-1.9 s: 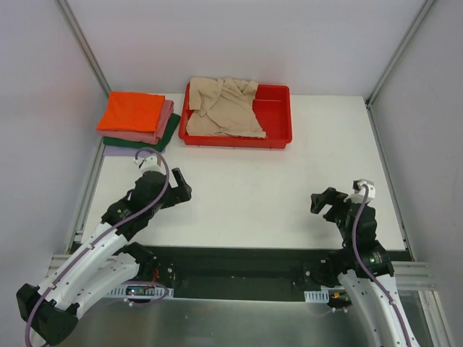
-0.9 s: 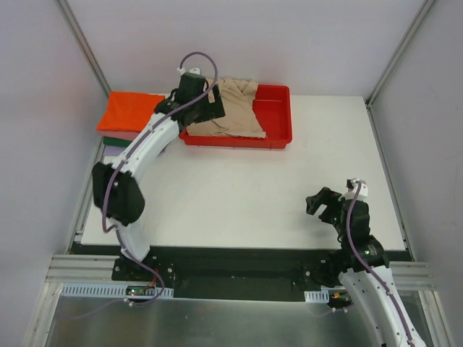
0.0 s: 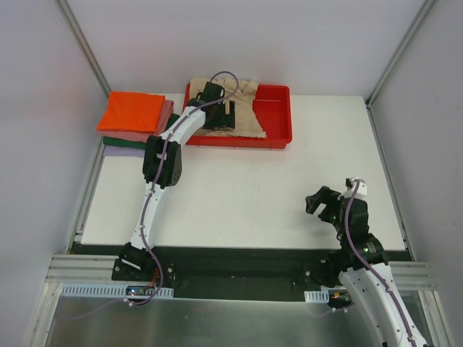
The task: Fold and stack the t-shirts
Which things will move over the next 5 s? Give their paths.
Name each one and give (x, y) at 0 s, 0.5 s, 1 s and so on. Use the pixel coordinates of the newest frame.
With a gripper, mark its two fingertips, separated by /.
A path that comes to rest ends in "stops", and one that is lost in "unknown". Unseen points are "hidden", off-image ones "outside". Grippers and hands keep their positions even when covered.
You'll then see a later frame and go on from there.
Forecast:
beige t-shirt: (224, 108) (227, 108) (223, 97) (226, 149) (220, 163) (229, 182) (234, 191) (234, 191) (232, 188) (234, 183) (230, 183)
robot's left gripper: (217, 128)/(235, 127) (229, 123)/(229, 123) (222, 68)/(222, 68) (221, 88)/(221, 88) (221, 128)/(221, 128) (254, 187)/(276, 198) (184, 186)/(207, 181) (185, 200)/(197, 192) (198, 189)/(198, 189) (199, 177)/(199, 177) (181, 153)/(181, 153)
robot's right gripper: (308, 198)/(330, 204) (308, 197)/(330, 204) (308, 197)/(329, 204) (307, 197)/(328, 203) (306, 199)/(327, 205) (305, 197)/(327, 204) (283, 211)/(303, 210) (257, 230)/(276, 220) (247, 229)/(263, 219) (255, 219)/(255, 219) (290, 189)/(290, 189)

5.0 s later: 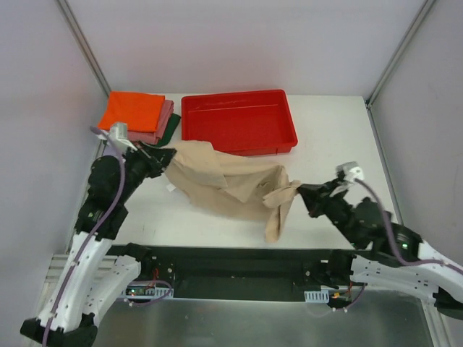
beige t-shirt: (230, 183) (211, 180) (199, 183) (210, 184) (221, 185) (222, 184) (222, 184) (222, 184) (222, 184) (223, 186) (229, 171)
robot's left gripper: (176, 149)/(176, 149) (133, 144)/(133, 144) (98, 140)/(98, 140) (193, 109)/(193, 109) (202, 135)/(225, 132) (176, 210)/(197, 200) (163, 246)/(184, 230) (159, 250)/(179, 234) (163, 248)/(176, 237) (176, 244)/(176, 244) (170, 182)/(170, 182)
robot's right gripper: (297, 185)/(297, 185) (331, 163)/(331, 163) (340, 170)/(340, 170) (317, 163)/(317, 163) (314, 167)/(340, 171) (288, 206)/(313, 202) (289, 210)/(308, 207) (308, 207)/(309, 207) (313, 209)/(313, 209) (313, 210)/(313, 210) (324, 185)/(324, 185)

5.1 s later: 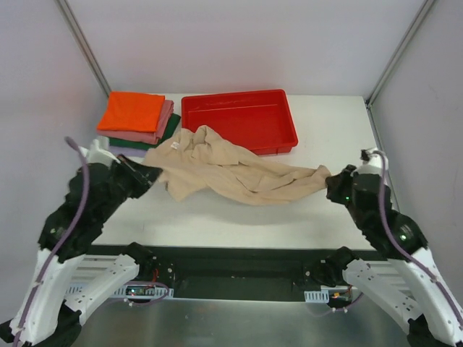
beige t-shirt: (230, 169) (210, 194) (196, 220) (243, 211) (247, 208) (246, 217) (245, 221) (245, 222) (245, 223) (245, 223) (249, 214)
robot's left gripper: (162, 169)/(162, 169) (55, 124)/(55, 124) (72, 105)/(72, 105) (182, 104)/(182, 104) (203, 116)/(203, 116) (193, 151)/(193, 151) (186, 182)/(186, 182) (186, 195)/(186, 195) (174, 222)/(195, 210) (177, 197)/(200, 187) (184, 193)/(204, 181)
robot's right gripper: (329, 178)/(329, 178) (376, 171)/(376, 171) (376, 176)/(376, 176) (343, 153)/(343, 153) (333, 149)/(333, 149) (333, 164)/(333, 164) (336, 174)/(336, 174) (335, 176)/(335, 176) (333, 180)/(346, 186) (312, 180)/(335, 189) (304, 185)/(325, 193)

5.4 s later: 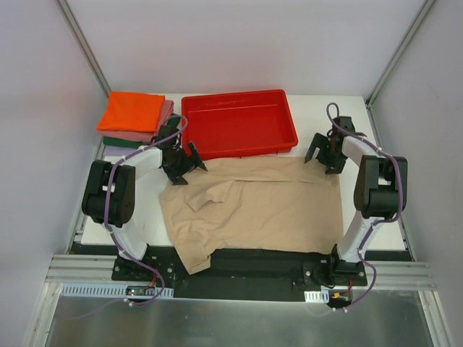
beige t-shirt: (252, 207) (252, 205) (252, 204) (252, 204) (253, 202) (254, 199) (255, 198) (255, 198) (255, 198) (254, 194) (253, 189)
robot's left gripper: (188, 181)/(206, 169) (183, 178)/(202, 167) (194, 222)/(215, 222) (200, 271)/(207, 273) (206, 244)/(206, 244) (200, 220)/(200, 220) (199, 214)/(199, 214) (198, 213)/(198, 213) (196, 207)/(196, 207) (194, 189)/(194, 189) (196, 172)/(196, 172)
robot's right gripper: (307, 162)/(327, 171) (312, 158)/(332, 167) (324, 180)/(347, 191) (324, 191)/(347, 202) (322, 212)/(342, 229) (306, 232)/(319, 246) (302, 237)/(314, 250) (310, 245)/(313, 249) (313, 245)/(313, 245) (312, 211)/(312, 211) (311, 194)/(311, 195)

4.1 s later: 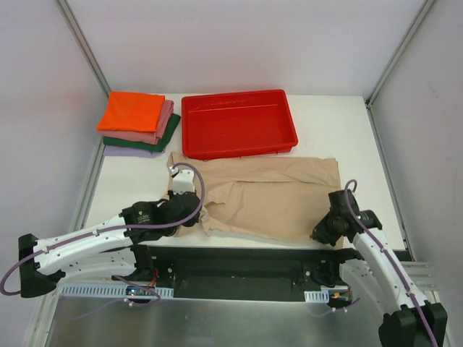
beige t-shirt: (255, 198) (254, 193) (253, 189) stops
robot's left gripper: (196, 205)/(196, 205) (195, 187)/(195, 187) (197, 170)/(197, 170) (197, 168)/(197, 168) (182, 164)/(206, 163) (172, 177)/(196, 173) (187, 171)/(208, 167) (197, 178)/(211, 175) (203, 177)/(205, 176) (192, 174)/(192, 174) (190, 171)/(190, 170)
robot's right gripper: (313, 237)/(313, 237) (312, 208)/(312, 208) (310, 192)/(311, 193) (306, 182)/(307, 183) (310, 160)/(327, 171) (287, 181)/(308, 185) (210, 197)/(225, 183) (205, 201)/(216, 190) (213, 193)/(213, 193) (217, 185)/(217, 185) (223, 171)/(223, 171)

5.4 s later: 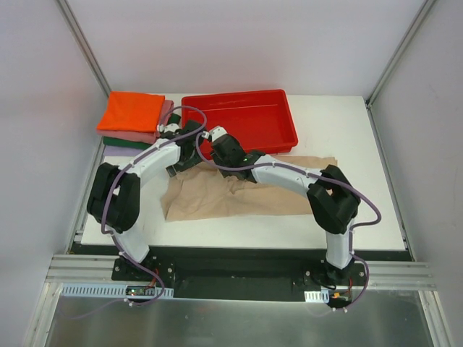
beige t-shirt: (251, 187) (251, 187) (251, 187) (251, 187) (251, 187) (250, 188) (246, 195) (242, 200) stops
robot's left gripper: (176, 172)/(192, 165) (173, 185)/(196, 174) (169, 206)/(191, 194) (169, 211)/(191, 200) (182, 195)/(204, 185) (194, 190)/(216, 181) (181, 193)/(201, 182) (174, 185)/(197, 175) (174, 189)/(198, 181) (172, 192)/(196, 185) (172, 193)/(196, 185)
robot's right gripper: (225, 167)/(232, 162) (233, 173)/(255, 164) (196, 197)/(213, 188) (195, 186)/(212, 181) (240, 173)/(260, 166) (291, 179)/(313, 182) (281, 191)/(301, 195) (299, 195)/(322, 203) (314, 214)/(337, 226) (314, 206)/(332, 215) (320, 212)/(320, 212)

